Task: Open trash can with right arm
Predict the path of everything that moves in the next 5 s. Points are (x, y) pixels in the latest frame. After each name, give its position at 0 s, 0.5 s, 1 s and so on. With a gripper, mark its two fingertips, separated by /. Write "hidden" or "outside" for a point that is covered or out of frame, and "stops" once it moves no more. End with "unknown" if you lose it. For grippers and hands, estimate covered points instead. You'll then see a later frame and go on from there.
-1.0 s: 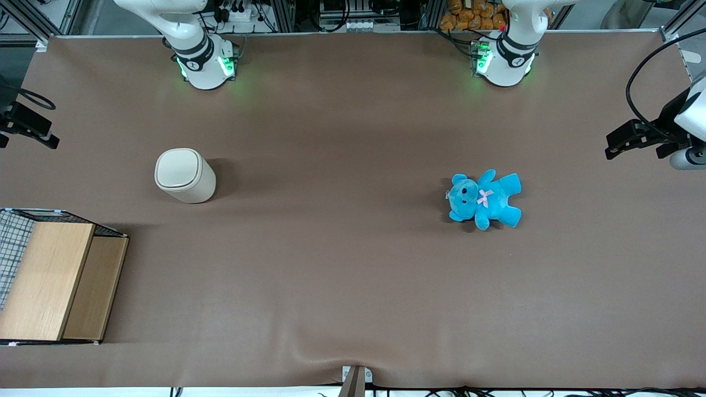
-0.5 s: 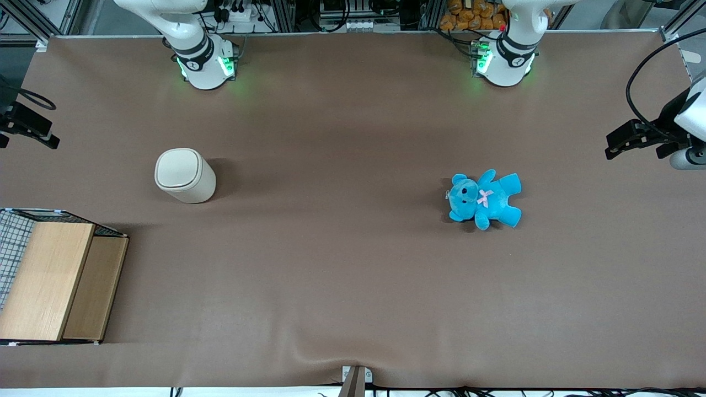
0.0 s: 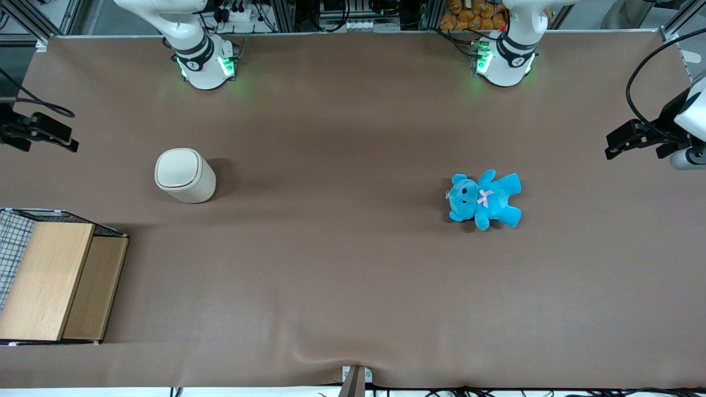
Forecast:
left gripper: (78, 142)/(76, 150) (99, 143)/(97, 150) (119, 144)/(118, 151) (138, 150)/(138, 157) (148, 156)/(147, 162) (157, 159)/(155, 166) (164, 162)/(162, 168) (166, 164)/(164, 170) (164, 162)/(162, 169) (159, 155)/(157, 161) (155, 145)/(153, 152)

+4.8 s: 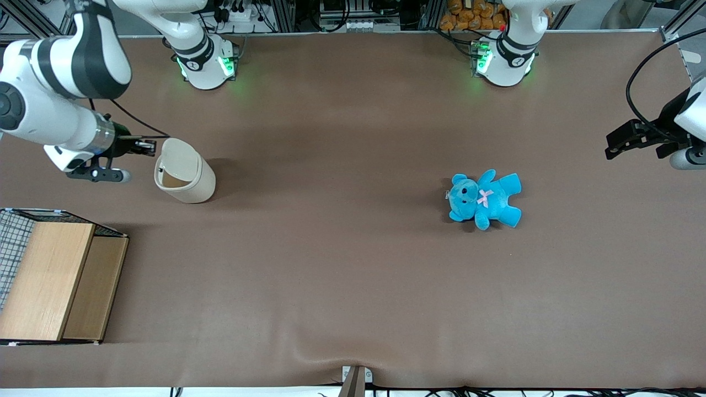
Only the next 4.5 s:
left gripper: (157, 148)/(154, 154) (153, 142)/(151, 149) (140, 136)/(137, 144) (102, 131)/(99, 139) (62, 133)/(60, 142) (60, 143)/(57, 151) stops

